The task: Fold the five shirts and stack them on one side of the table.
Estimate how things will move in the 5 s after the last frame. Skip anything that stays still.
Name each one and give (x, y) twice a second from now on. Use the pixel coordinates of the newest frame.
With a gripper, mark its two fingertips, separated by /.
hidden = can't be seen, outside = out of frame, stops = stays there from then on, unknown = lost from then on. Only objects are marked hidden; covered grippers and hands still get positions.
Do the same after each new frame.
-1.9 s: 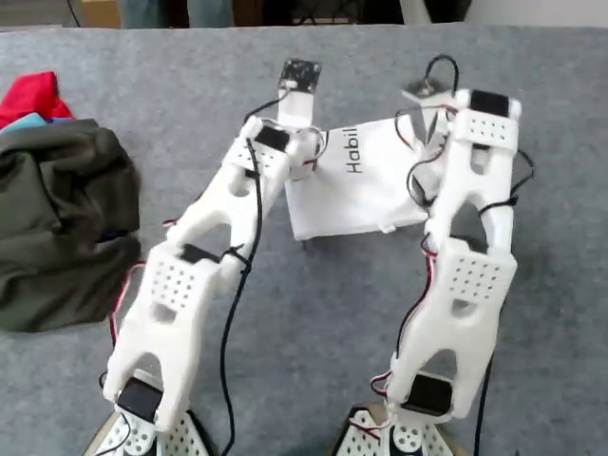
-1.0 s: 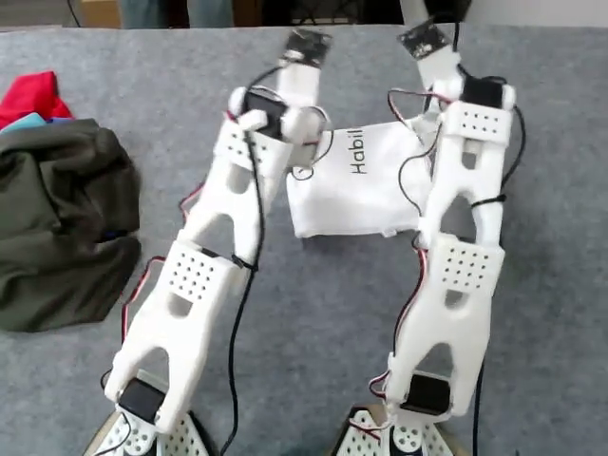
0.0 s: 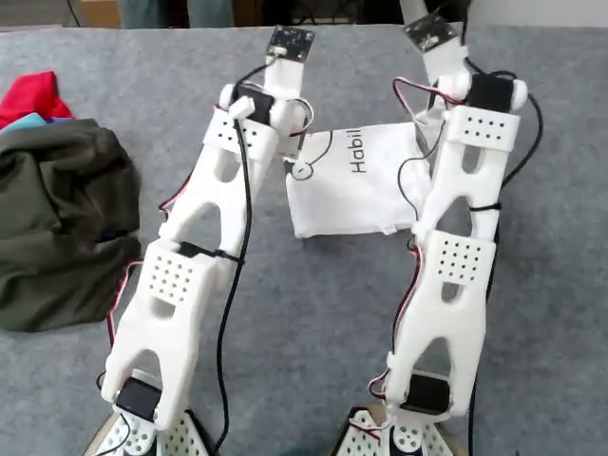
white printed shirt: (361, 180) (356, 180) (356, 180) (356, 180) (356, 180) (353, 177) (352, 174) (384, 168) (434, 178) (446, 180) (447, 180)
left gripper: (278, 159)/(284, 161) (283, 169)/(289, 171) (281, 164)/(287, 166) (260, 157)/(266, 159) (214, 156)/(220, 157) (177, 170)/(184, 171) (170, 174)/(177, 175) (170, 174)/(177, 175) (157, 167)/(164, 168) (51, 195)/(65, 185) (18, 224)/(29, 216)
right gripper: (438, 162)/(445, 161) (426, 198)/(432, 197) (428, 206)/(435, 205) (456, 197)/(468, 197) (404, 206)/(447, 223) (389, 191)/(440, 225) (386, 184)/(430, 205) (434, 169)/(456, 179) (479, 185)/(499, 193) (507, 179)/(526, 187) (514, 154)/(531, 163)

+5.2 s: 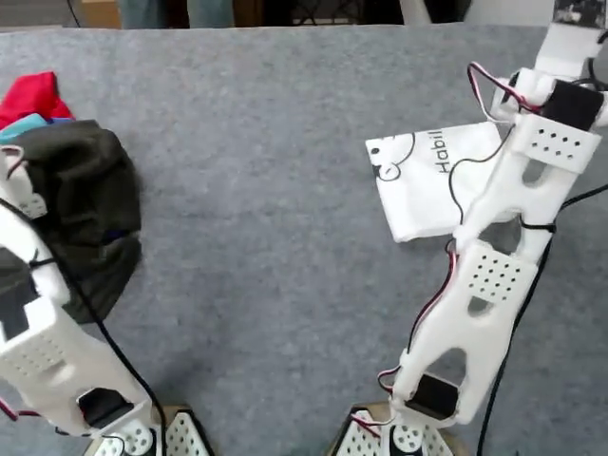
dark olive shirt: (60, 226) (149, 248) (212, 287) (218, 288) (217, 287) (233, 278) (253, 266) (269, 257) (265, 260) (251, 268) (236, 277)
left gripper: (30, 227)/(37, 223) (174, 285)/(181, 288) (249, 347)/(260, 363) (76, 306)/(106, 302) (32, 326)/(64, 311) (53, 316)/(88, 304) (90, 298)/(127, 293) (118, 287)/(153, 287) (112, 303)/(124, 302) (74, 320)/(84, 313) (28, 337)/(40, 322)
right gripper: (510, 142)/(527, 151) (510, 136)/(527, 142) (479, 122)/(500, 125) (280, 180)/(304, 172) (236, 226)/(255, 215) (272, 223)/(290, 214) (328, 208)/(345, 202) (360, 194)/(377, 190) (290, 183)/(314, 174) (290, 187)/(310, 180) (308, 195)/(321, 190)

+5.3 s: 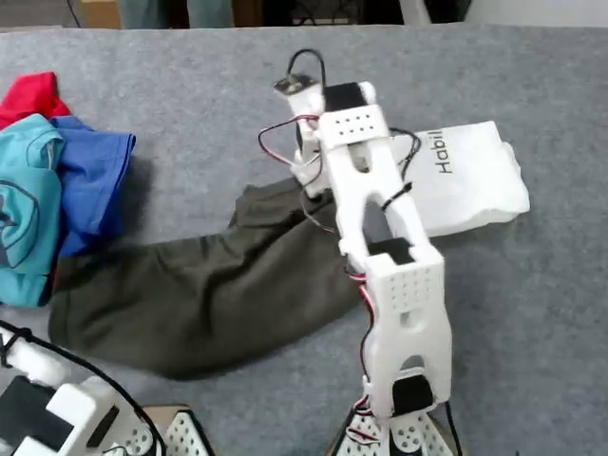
dark olive shirt: (226, 283) (226, 283) (226, 283) (226, 283) (249, 257) (283, 219) (268, 243) (268, 243) (268, 243) (266, 241) (259, 231)
left gripper: (0, 347)/(14, 328) (0, 347)/(14, 328) (0, 347)/(14, 328) (0, 347)/(14, 328) (35, 315)/(54, 301) (87, 268)/(114, 260) (160, 211)/(184, 209) (173, 195)/(210, 175) (190, 200)/(214, 185) (194, 184)/(204, 177) (179, 136)/(185, 132)
right gripper: (318, 200)/(328, 197) (310, 184)/(333, 178) (306, 189)/(327, 184) (306, 191)/(321, 187) (341, 160)/(353, 157) (393, 112)/(402, 110) (383, 184)/(390, 182) (376, 188)/(384, 187) stops

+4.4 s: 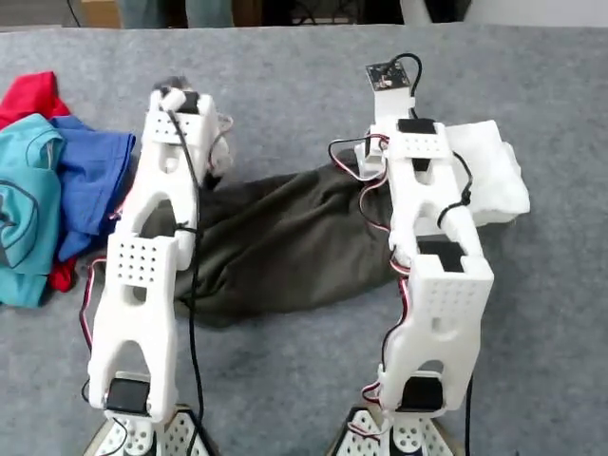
dark olive shirt: (268, 243) (259, 231) (259, 233) (259, 237) (259, 247) (259, 251) (258, 253) (258, 254) (248, 263) (240, 288) (235, 302)
left gripper: (199, 197)/(209, 189) (178, 133)/(184, 129) (182, 148)/(189, 143) (169, 204)/(176, 200) (157, 242)/(165, 240) (155, 234)/(163, 232) (156, 215)/(164, 213) (144, 231)/(164, 227) (142, 278)/(154, 274) (116, 321)/(125, 318) (86, 339)/(97, 334)
right gripper: (376, 188)/(384, 187) (376, 188)/(384, 187) (376, 188)/(384, 187) (376, 188)/(384, 187) (378, 195)/(387, 193) (405, 205)/(421, 202) (438, 215)/(462, 212) (357, 248)/(387, 240) (329, 281)/(361, 276) (363, 324)/(379, 320) (365, 311)/(382, 305)

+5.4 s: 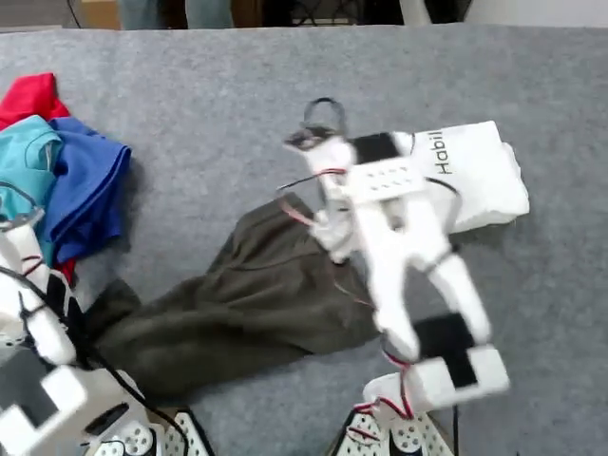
dark olive shirt: (233, 304) (233, 304) (254, 314) (254, 316) (254, 317) (254, 317) (255, 316) (259, 308) (266, 283) (271, 255) (269, 260)
left gripper: (63, 342)/(78, 333) (65, 344)/(82, 335) (63, 349)/(79, 340) (63, 349)/(79, 340) (63, 349)/(79, 340) (63, 349)/(79, 340) (62, 349)/(80, 339) (61, 349)/(83, 336) (60, 314)/(88, 295) (92, 242)/(126, 222) (161, 223)/(187, 214)
right gripper: (344, 268)/(372, 258) (322, 273)/(337, 267) (368, 282)/(377, 279) (363, 270)/(381, 266) (357, 259)/(385, 252) (352, 249)/(386, 241) (350, 240)/(383, 232) (355, 211)/(373, 207) (367, 166)/(375, 163) (384, 138)/(392, 135) (394, 160)/(401, 157)

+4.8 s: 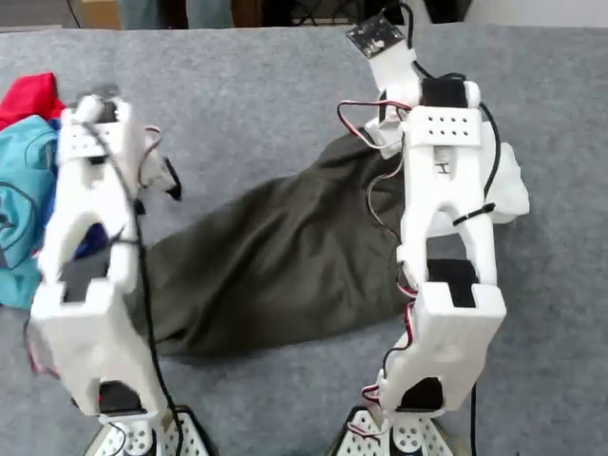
dark olive shirt: (269, 260) (269, 259) (266, 209) (273, 226) (272, 248) (266, 267) (256, 277) stops
left gripper: (141, 213)/(178, 199) (192, 237)/(201, 237) (162, 135)/(170, 132) (167, 176)/(205, 166) (169, 247)/(194, 243) (168, 313)/(180, 313) (149, 328)/(179, 329) (179, 268)/(213, 261) (222, 191)/(255, 175) (233, 187)/(260, 175) (232, 187)/(248, 179)
right gripper: (391, 160)/(399, 157) (397, 160)/(405, 157) (398, 158)/(406, 155) (427, 161)/(434, 159) (443, 214)/(450, 216) (457, 257)/(463, 262) (449, 259)/(454, 264) stops

